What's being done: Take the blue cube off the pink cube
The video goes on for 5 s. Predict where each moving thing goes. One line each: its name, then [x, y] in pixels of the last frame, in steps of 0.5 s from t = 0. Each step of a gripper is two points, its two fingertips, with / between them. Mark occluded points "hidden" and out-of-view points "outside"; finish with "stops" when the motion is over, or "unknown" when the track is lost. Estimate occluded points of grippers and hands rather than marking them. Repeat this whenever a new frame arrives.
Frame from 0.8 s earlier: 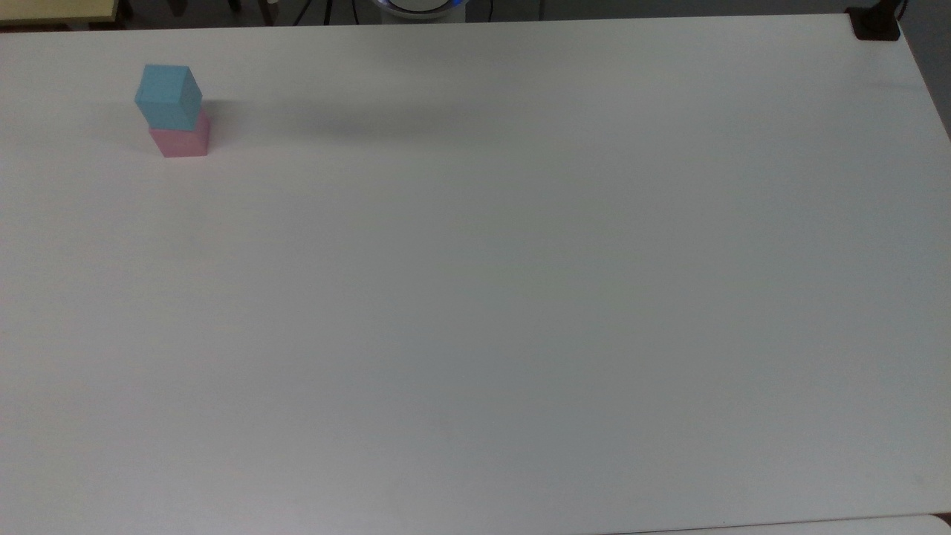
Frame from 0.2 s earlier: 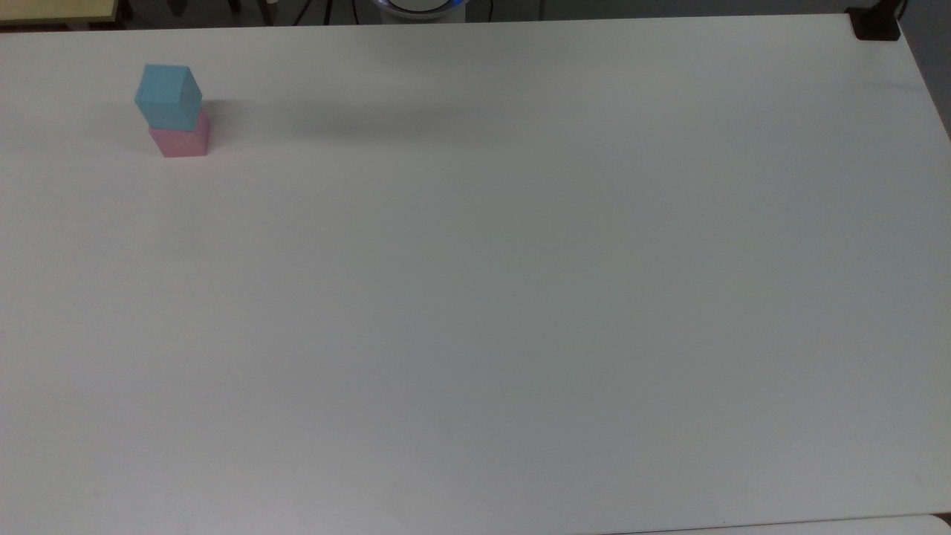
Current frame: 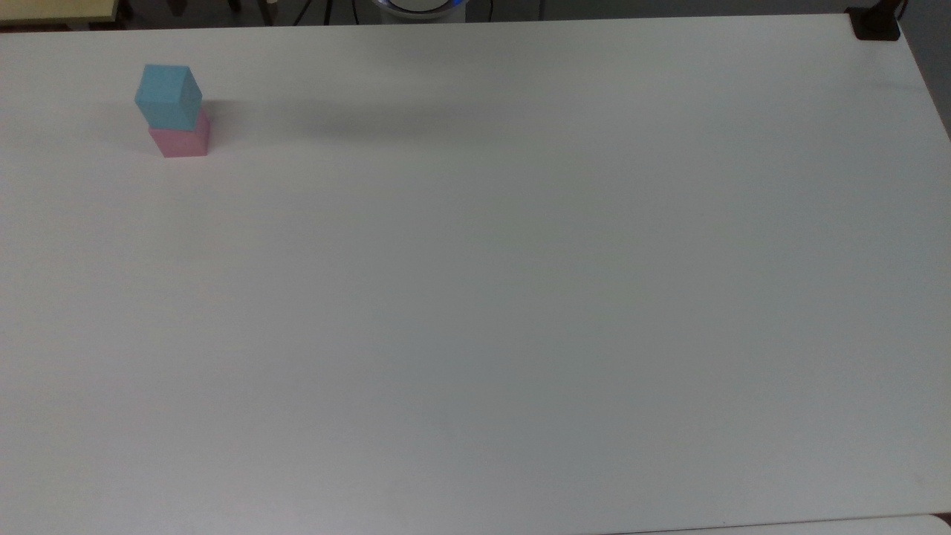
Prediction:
blue cube: [169, 97] [169, 97] [169, 97] [169, 97] [169, 97] [169, 97] [167, 98] [237, 80] [315, 63] [369, 110] [392, 141]
black robot gripper: [178, 15]/[269, 24] [170, 12]/[259, 21] [129, 15]/[215, 22] [118, 46]/[197, 56] [113, 73]/[188, 87] [124, 95]/[195, 110] [134, 97]/[187, 114] [208, 78]/[260, 95] [286, 60]/[340, 77] [344, 113]/[390, 125] [368, 144]/[412, 153]

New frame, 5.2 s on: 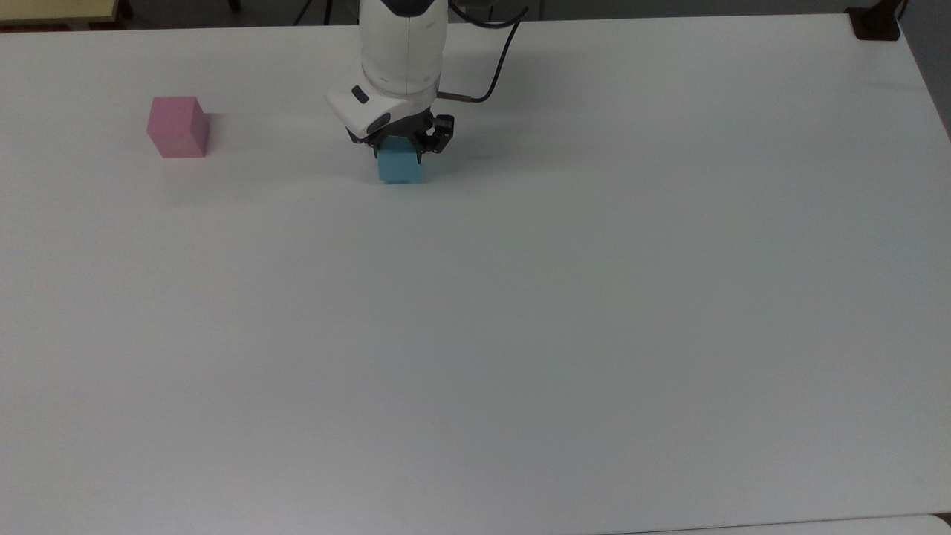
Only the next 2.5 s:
black robot gripper: [376, 156]/[419, 163] [370, 160]/[429, 169] [330, 140]/[401, 159] [231, 26]/[299, 64] outside outside

